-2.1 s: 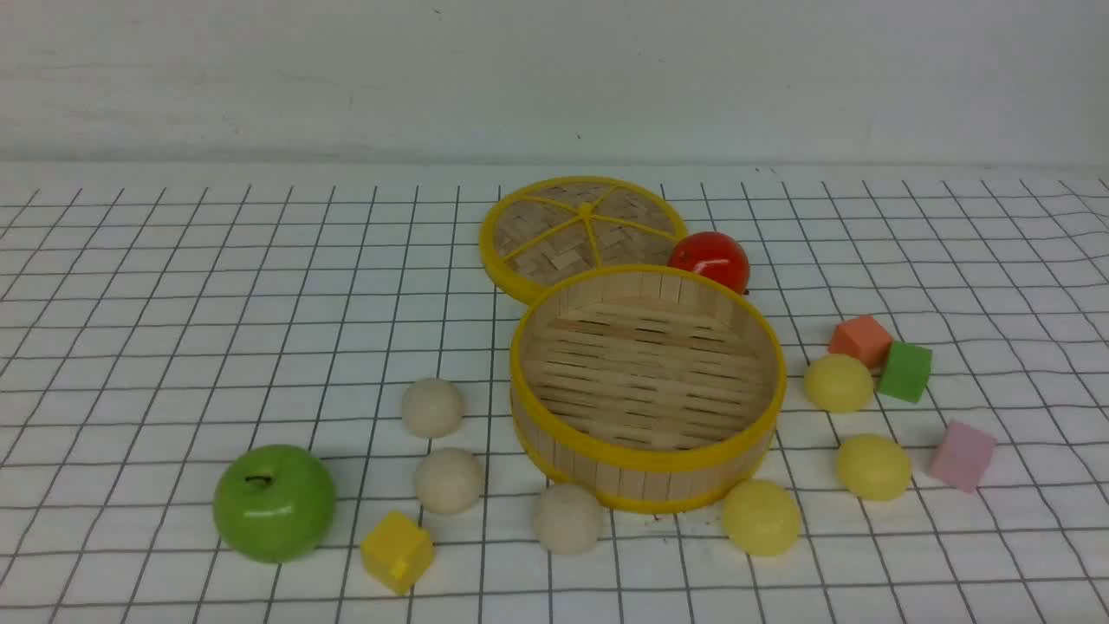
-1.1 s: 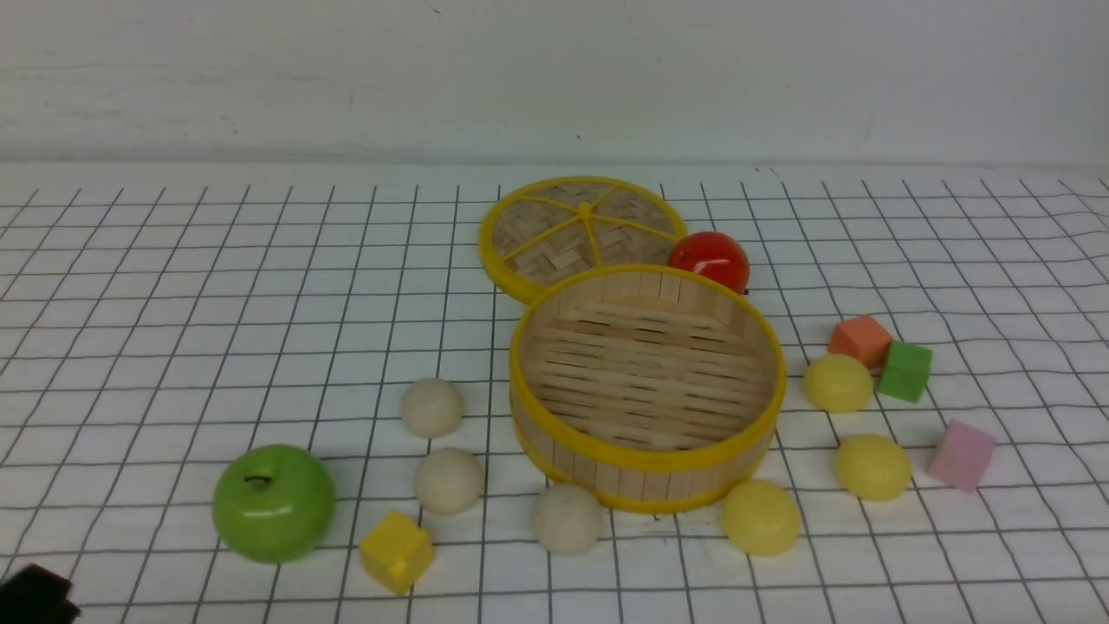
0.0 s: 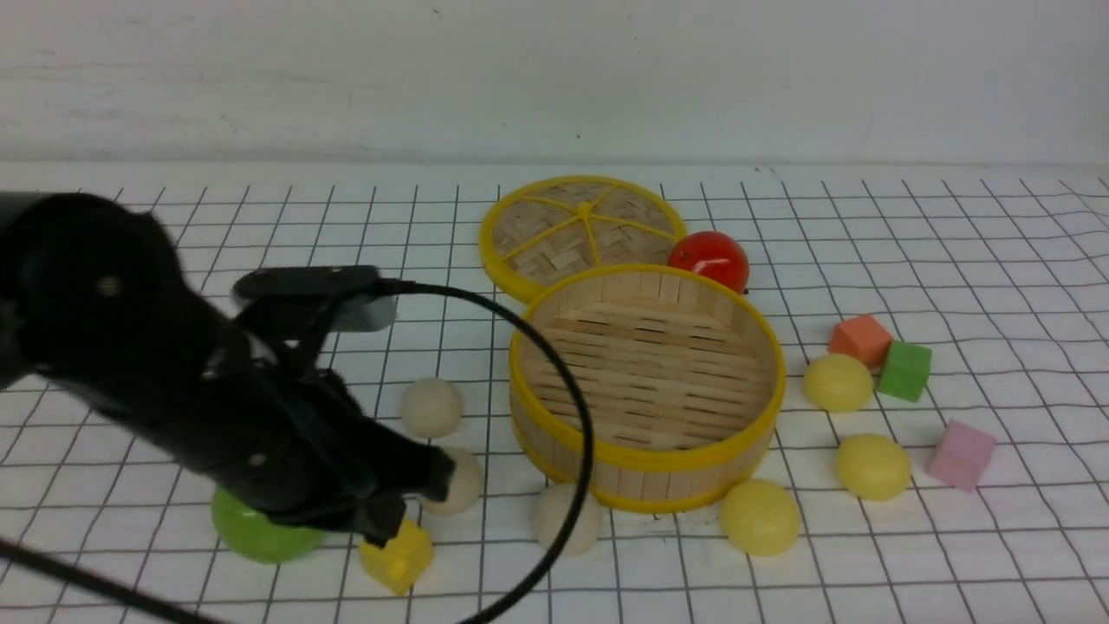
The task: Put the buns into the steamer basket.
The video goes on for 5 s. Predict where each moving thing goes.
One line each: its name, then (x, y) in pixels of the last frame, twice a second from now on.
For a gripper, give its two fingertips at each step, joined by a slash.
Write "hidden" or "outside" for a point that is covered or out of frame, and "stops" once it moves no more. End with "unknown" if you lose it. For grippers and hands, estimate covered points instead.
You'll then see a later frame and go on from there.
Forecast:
white bun: (449, 480) (449, 480) (450, 483) (493, 467) (563, 437) (619, 413) stops
white bun: (432, 407) hidden hidden hidden hidden (432, 407) (432, 407) (432, 408) (430, 406) (455, 372) (571, 318)
robot's left gripper: (375, 524)/(375, 524) (434, 459)/(467, 468) (439, 458)/(472, 468) (471, 411)/(472, 411) (616, 376)/(623, 379) (573, 327)/(627, 346) (415, 378)/(439, 383) (416, 370)/(449, 380) (420, 387)/(451, 397) (449, 339)/(449, 339) (579, 308)/(583, 310)

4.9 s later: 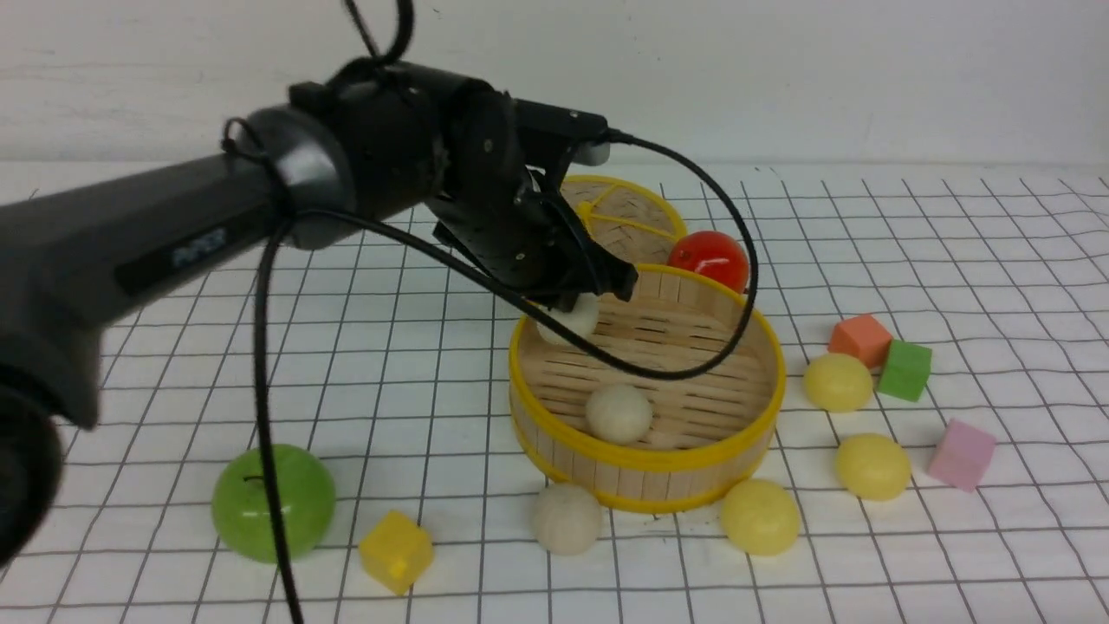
white bun: (568, 314) (580, 334) (582, 338) (582, 338) hidden hidden hidden (582, 338) stops
white bun: (567, 518) (567, 518) (567, 518) (567, 518) (569, 517) (574, 510) (618, 457) (710, 388) (709, 404) stops
robot's left gripper: (573, 297)/(573, 297) (556, 308)/(598, 322) (523, 427)/(523, 427) (560, 470)/(600, 493) (557, 485)/(592, 507) (568, 501)/(571, 502) (620, 414)/(620, 415) (717, 377)/(720, 379) (680, 363)/(719, 384) (610, 236)/(610, 236) (327, 480)/(328, 480)

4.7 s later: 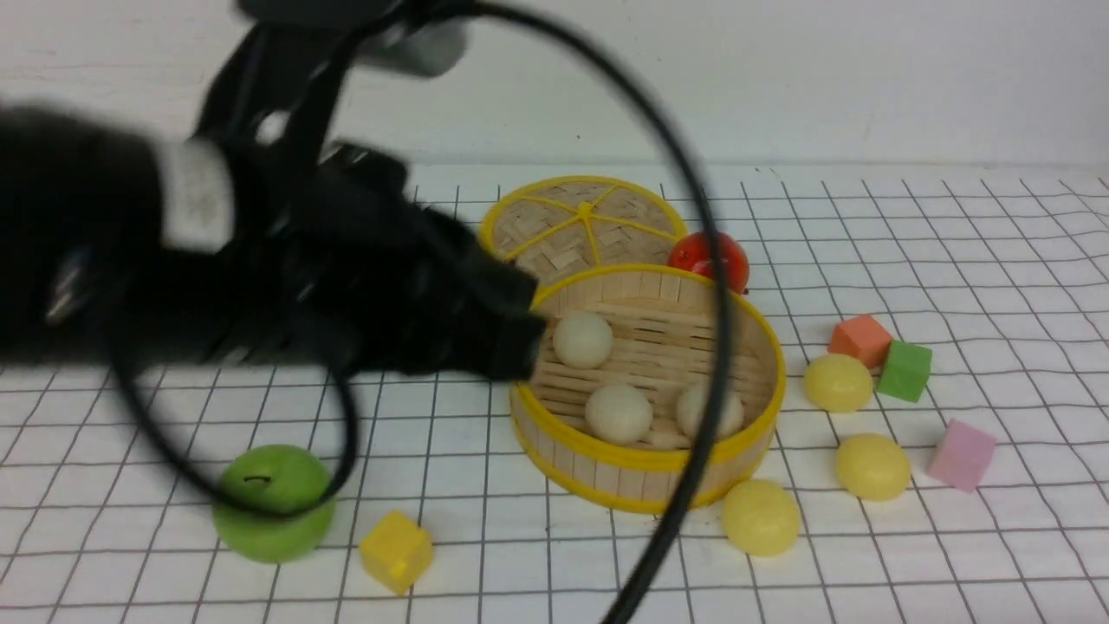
yellow bun: (761, 517) (761, 517) (761, 517) (761, 517) (761, 517) (771, 511) (774, 454) (731, 350) (703, 341) stops
robot's left gripper: (523, 292)/(524, 292) (275, 554)/(275, 554) (276, 599)/(276, 599) outside stops
robot's right gripper: outside outside (1103, 579)/outside (884, 530)/(887, 530) (745, 493)/(791, 483) (729, 504)/(766, 495) (782, 455)/(786, 454) (713, 305)/(717, 304) (679, 315)/(733, 308) (880, 434)/(921, 432) (860, 435)/(899, 437)

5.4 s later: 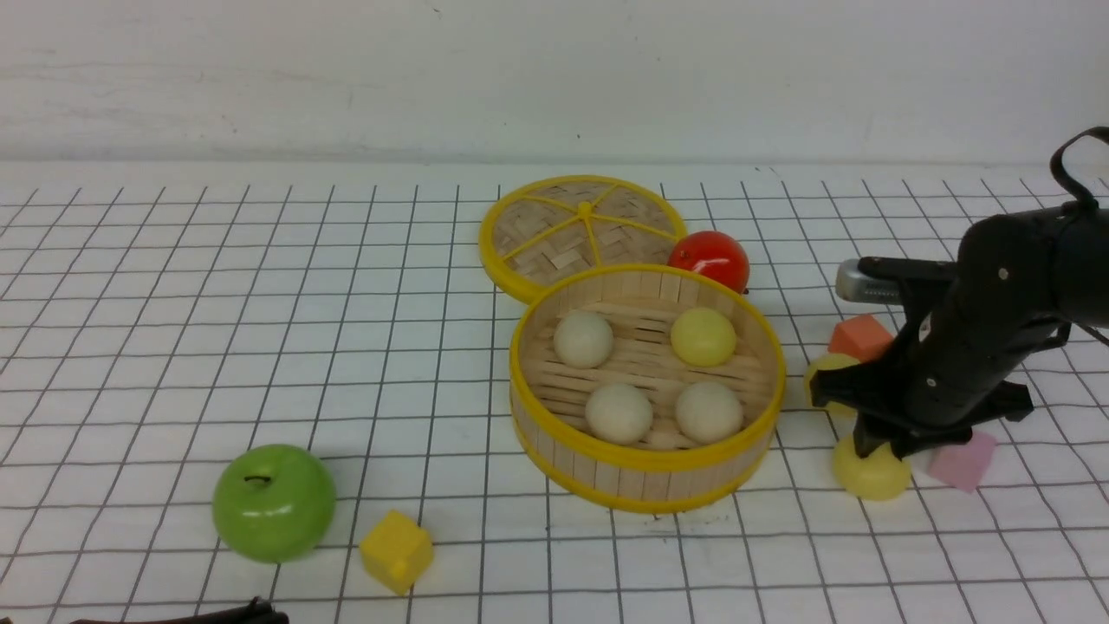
yellow bun: (872, 466) (889, 432) (708, 306) (653, 298) (642, 311) (639, 314) (639, 314) (639, 314) (639, 314) (639, 314) hidden
yellow bun: (839, 381) (839, 381) (839, 381) (839, 381) (839, 381) (839, 381) (839, 381) (840, 374) (808, 344) (657, 350) (647, 362)
robot's right gripper: (854, 445)/(888, 447) (879, 406)/(882, 406) (698, 246)/(701, 246) (645, 289)/(649, 288) (635, 264)/(688, 260) (849, 359)/(878, 359) (822, 355)/(856, 356) (826, 364)/(845, 365) (819, 279)/(822, 279) (661, 324)/(664, 324) (645, 345)/(651, 344)

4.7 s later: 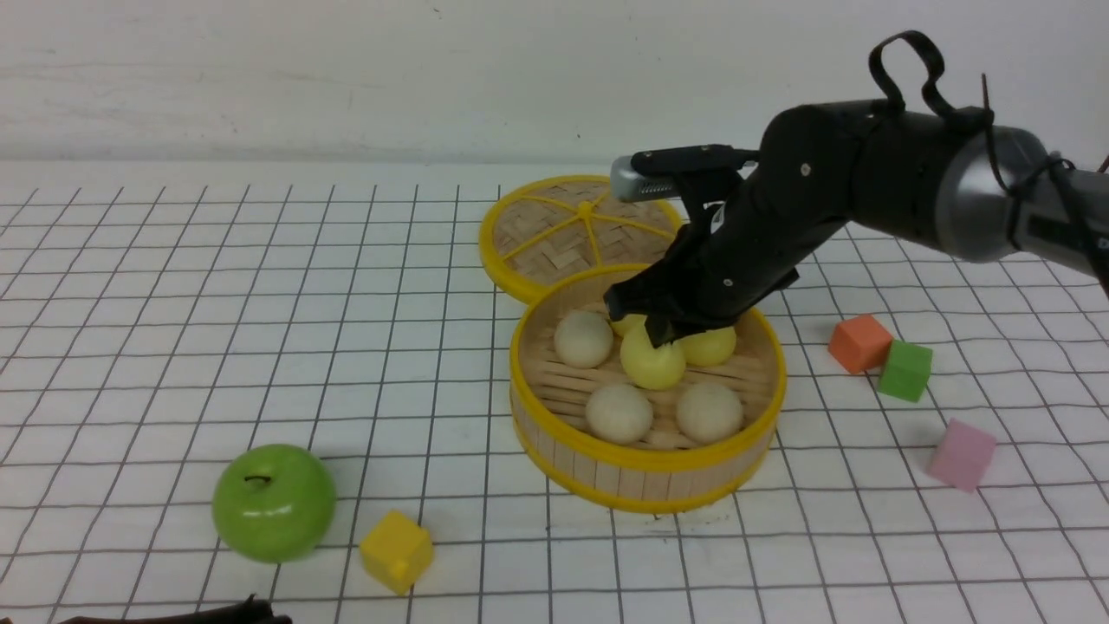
robot's left gripper: outside outside outside (264, 622)/outside (263, 622)/outside (263, 622)/outside (262, 622)/outside (260, 622)/outside (64, 488)/(99, 497) outside outside
robot's right gripper: (655, 331)/(658, 331) (636, 348)/(654, 344) (730, 262)/(778, 255) (958, 431)/(958, 431) (1050, 456)/(1050, 456) outside outside stops

